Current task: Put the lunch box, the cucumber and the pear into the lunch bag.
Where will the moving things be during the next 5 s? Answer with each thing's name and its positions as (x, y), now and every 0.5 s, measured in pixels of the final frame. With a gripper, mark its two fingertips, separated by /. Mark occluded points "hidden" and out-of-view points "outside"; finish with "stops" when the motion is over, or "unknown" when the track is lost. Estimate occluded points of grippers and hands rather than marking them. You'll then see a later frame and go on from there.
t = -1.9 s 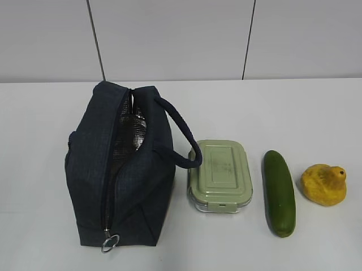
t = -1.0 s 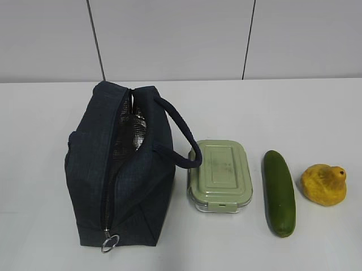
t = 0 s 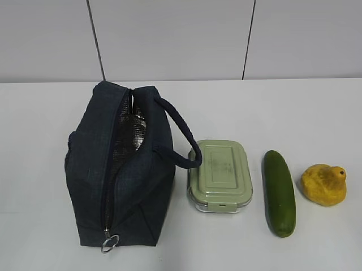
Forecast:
robot's left gripper: outside outside outside (32, 97)/(42, 96) (73, 79)/(81, 78) (77, 75)/(86, 73) (78, 90)/(87, 88) (75, 116)/(89, 114) (57, 145)/(74, 145) (64, 144)/(79, 144) (84, 163)/(98, 163)
robot's right gripper: outside outside outside (328, 146)/(353, 148) (337, 131)/(361, 134) (340, 155)/(360, 155) (332, 167)/(357, 167) stops

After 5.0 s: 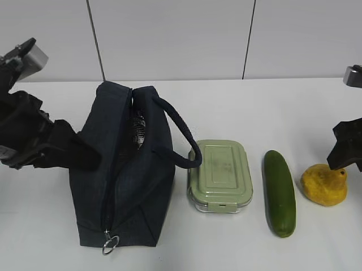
yellow pear: (324, 185) (324, 185) (324, 185) (324, 185) (324, 185) (324, 185) (271, 137) (215, 88) (175, 74) (157, 113) (140, 153)
robot's left gripper: (86, 163)/(97, 163) (90, 160)/(90, 160) (90, 160)/(90, 160) (90, 160)/(90, 160) (90, 159)/(90, 159) (90, 159)/(90, 159) (90, 159)/(90, 159) (90, 158)/(90, 158) (90, 157)/(90, 157) (87, 151)/(87, 151) (86, 147)/(86, 147)
robot's right gripper: (332, 166)/(357, 167) (333, 169)/(358, 170) (326, 172)/(351, 173) (321, 171)/(345, 172) (321, 171)/(345, 172) (320, 176)/(342, 177) (324, 175)/(337, 175) (267, 88)/(275, 91) (155, 71)/(166, 73) (142, 123)/(152, 121) (151, 140)/(161, 136)

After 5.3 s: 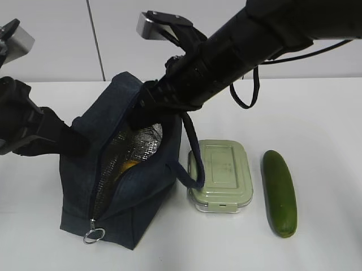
green cucumber: (279, 193) (279, 193) (279, 193) (279, 193) (279, 193) (279, 193) (276, 170) (234, 146) (175, 127) (146, 125) (152, 144)
yellow pear: (128, 178) (119, 191) (119, 191) (119, 191) (119, 191) (119, 191) (119, 191) (120, 192) (120, 194) (121, 195) (122, 196)
robot's right gripper: (131, 123)/(151, 116) (196, 101)/(221, 91) (255, 129)/(279, 123) (264, 173)/(291, 171) (261, 179)/(294, 175) (262, 188)/(294, 187) (265, 195)/(284, 194) (204, 96)/(221, 101) (123, 103)/(142, 110) (136, 133)/(155, 137) (134, 152)/(153, 156)

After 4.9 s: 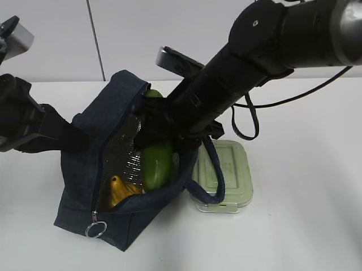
green cucumber: (156, 141) (129, 161) (133, 161) (137, 161) stops
robot's right gripper: (138, 147)/(157, 151) (113, 151)/(141, 155) (147, 117)/(176, 117) (233, 124)/(258, 128) (239, 141)/(254, 153) (238, 156)/(252, 167) (235, 162)/(248, 174) (233, 166)/(246, 177) (234, 172)/(246, 181) (231, 174)/(244, 183) (231, 174)/(244, 183)

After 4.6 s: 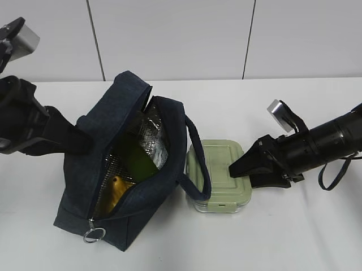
green-lidded lunch box: (218, 176) (218, 176) (213, 176) (232, 158) (217, 147) (200, 135) (176, 132) (142, 141) (121, 147) (119, 157) (111, 151)
green cucumber: (139, 163) (139, 163) (139, 163) (139, 163) (140, 164) (142, 166) (143, 167) hidden hidden hidden (136, 177)
yellow pear: (120, 195) (120, 195) (120, 195) (120, 195) (120, 195) (120, 194) (119, 194) (117, 196) (119, 200) hidden (120, 203)
robot's right gripper: (231, 174)/(244, 183) (229, 174)/(242, 184) (224, 178)/(234, 185) (240, 164)/(249, 170) (231, 82)/(238, 91) (189, 95)/(200, 101) (201, 136)/(215, 141) (152, 138)/(168, 143) (117, 142)/(136, 147) (121, 152)/(144, 153) (119, 141)/(146, 140)

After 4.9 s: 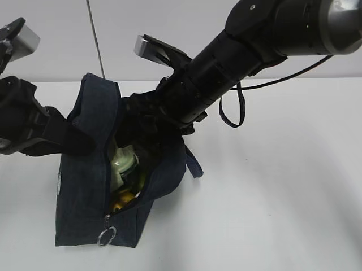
navy lunch bag: (115, 163) (115, 163) (115, 163) (115, 163) (148, 149) (156, 148) (154, 152) stops
green-lidded lunch box: (111, 151) (109, 152) (108, 153) (106, 155) (139, 143) (148, 146) (147, 151) stops
robot's left gripper: (92, 148)/(92, 148) (91, 147)/(91, 147) (91, 147)/(91, 147) (93, 151)/(93, 151) (118, 117)/(118, 117) (117, 125)/(118, 125) (110, 126)/(111, 126) stops
robot's right gripper: (119, 142)/(146, 141) (132, 113)/(159, 109) (165, 130)/(191, 122) (173, 137)/(174, 137) (192, 111)/(193, 111) (189, 145)/(190, 145) (172, 146)/(188, 141) (195, 94)/(221, 85) (214, 94)/(239, 85) (205, 134)/(229, 111) (187, 110)/(215, 107)

